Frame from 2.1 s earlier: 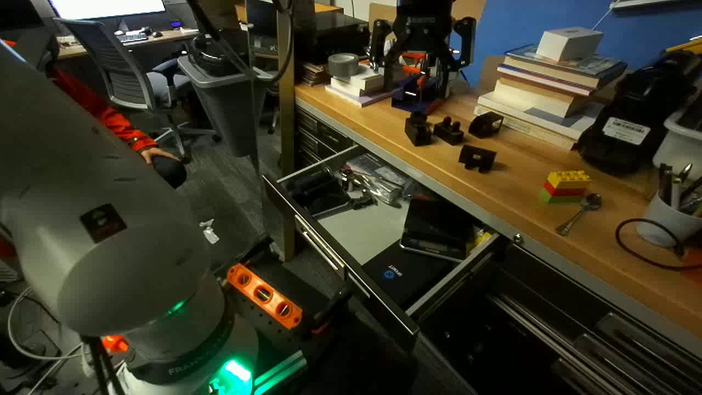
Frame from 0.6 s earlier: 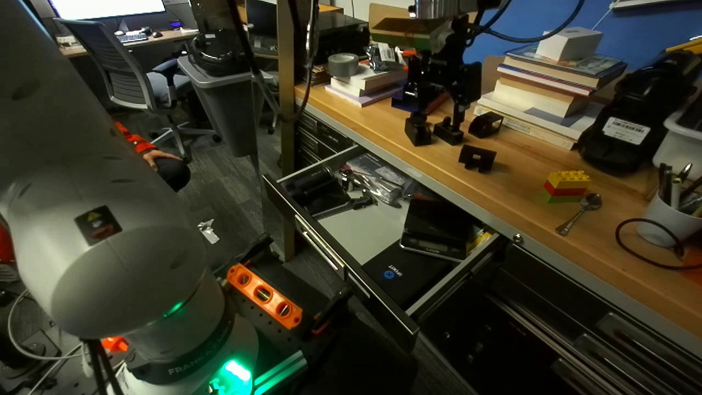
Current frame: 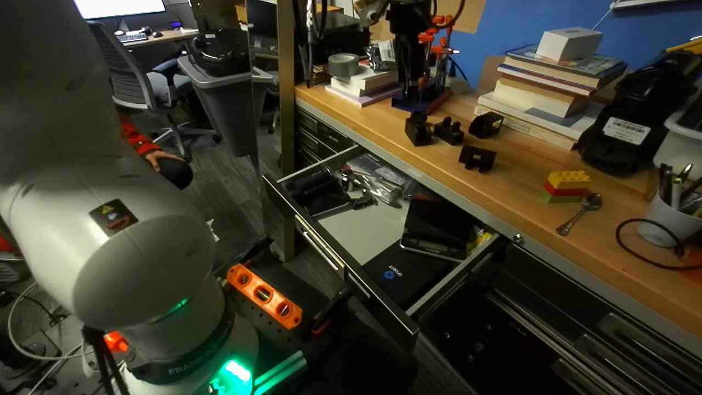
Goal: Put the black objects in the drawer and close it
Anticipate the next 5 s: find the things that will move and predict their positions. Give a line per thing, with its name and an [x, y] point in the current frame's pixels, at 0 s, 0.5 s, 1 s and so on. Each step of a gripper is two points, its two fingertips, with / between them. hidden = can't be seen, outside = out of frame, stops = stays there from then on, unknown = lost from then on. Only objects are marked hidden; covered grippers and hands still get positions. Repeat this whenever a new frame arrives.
flat black bracket: [477, 158] [477, 158] [477, 158] [477, 158] [477, 158] [477, 158] [477, 158] [477, 158] [477, 158] [472, 156] [439, 163]
gripper: [414, 97]/[404, 84] [401, 91]/[407, 77] [417, 98]/[433, 83] [482, 158]/[501, 141] [504, 192]/[519, 173] [491, 165]/[501, 145] [472, 159]/[477, 139] [472, 162]/[475, 142] [473, 167]/[474, 153] [471, 165]/[470, 158] [438, 172]/[436, 166]

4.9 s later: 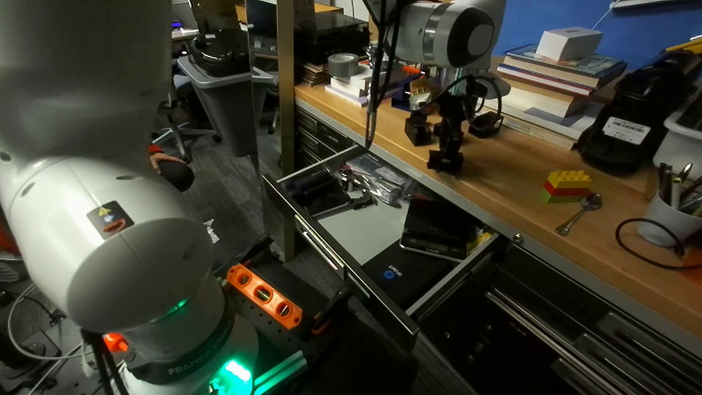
flat black bracket: [445, 161] [398, 176] [374, 201] [364, 220] [356, 231] [353, 238] stops
gripper: [444, 171]/[442, 165] [397, 185]/[394, 178] [371, 211]/[372, 203] [359, 228]/[364, 220] [353, 240]/[360, 232] [346, 245]/[359, 233] [359, 230]/[373, 209] [393, 171]/[395, 152] [403, 132]/[393, 115] [406, 126]/[387, 109] [421, 129]/[400, 113]

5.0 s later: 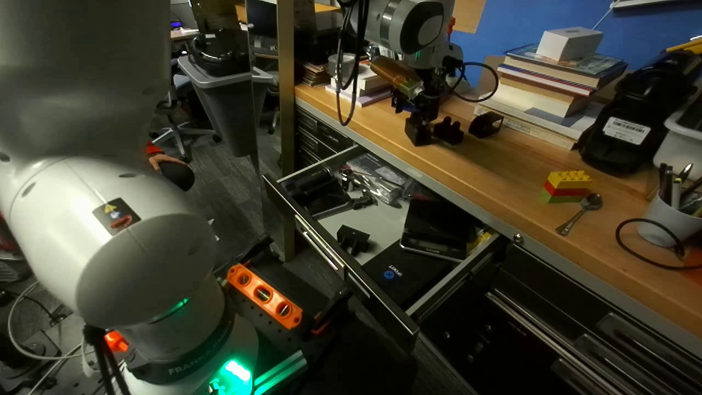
boxy black part: [418, 131] [419, 130] [417, 127] [415, 124] [403, 123] [389, 124] [366, 143] [350, 169] [342, 185] [337, 197] [332, 208]
gripper: [421, 129]/[400, 113] [424, 130]/[403, 115] [423, 134]/[402, 119] [420, 131]/[408, 123] [414, 131]/[406, 126] [396, 132]/[388, 127] [369, 148]/[362, 144] [352, 178]/[345, 173] [343, 199]/[340, 192] [331, 211]/[333, 204] [330, 216]/[336, 210]

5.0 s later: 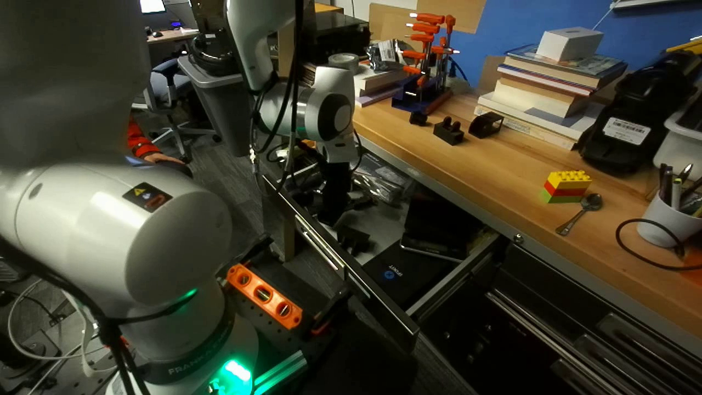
boxy black part: [332, 208] [337, 220] stops
gripper: [330, 216]/[336, 210] [336, 227]/[345, 221] [333, 229]/[348, 220] [334, 213]/[352, 199] [343, 192]/[358, 179] [378, 140]/[380, 128] [406, 119]/[396, 107] [411, 125]/[397, 111] [413, 124]/[397, 111] [420, 126]/[403, 114] [428, 128]/[411, 116]

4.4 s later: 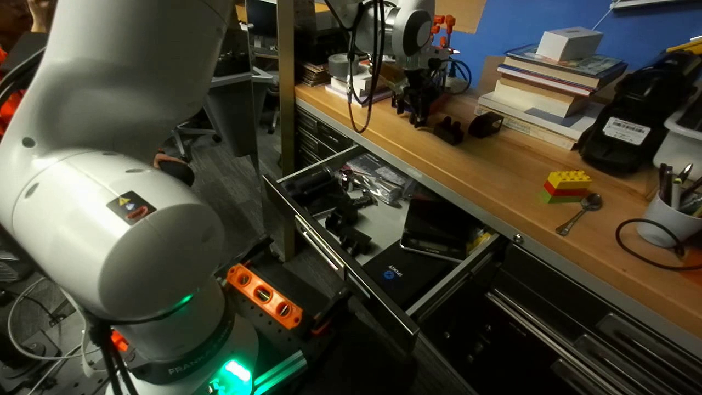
small black piece: [418, 119] [418, 119] [419, 119] [419, 118] [417, 117] [413, 118] [403, 116] [386, 135] [381, 165] [382, 188] [379, 196]
gripper: [418, 126]/[401, 114] [427, 128]/[410, 116] [430, 129]/[413, 118] [428, 129]/[414, 120] [424, 125]/[417, 120] [421, 126]/[414, 122] [411, 124]/[404, 119] [394, 144]/[387, 139] [389, 177]/[384, 171] [388, 202]/[385, 194] [381, 215]/[379, 206]

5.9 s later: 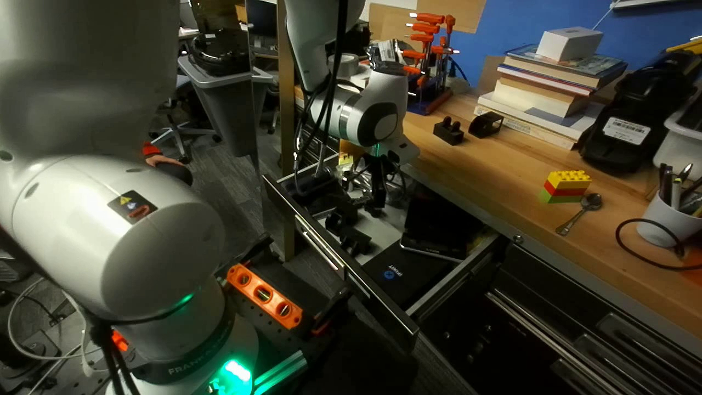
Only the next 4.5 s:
gripper: [376, 213]/[374, 196] [395, 182]/[388, 164] [414, 137]/[402, 122] [445, 129]/[425, 116] [467, 133]/[445, 121] [472, 132]/[450, 120] [471, 133]/[451, 120] [465, 131]/[449, 118] [460, 127]/[453, 120] [456, 128]/[449, 122]

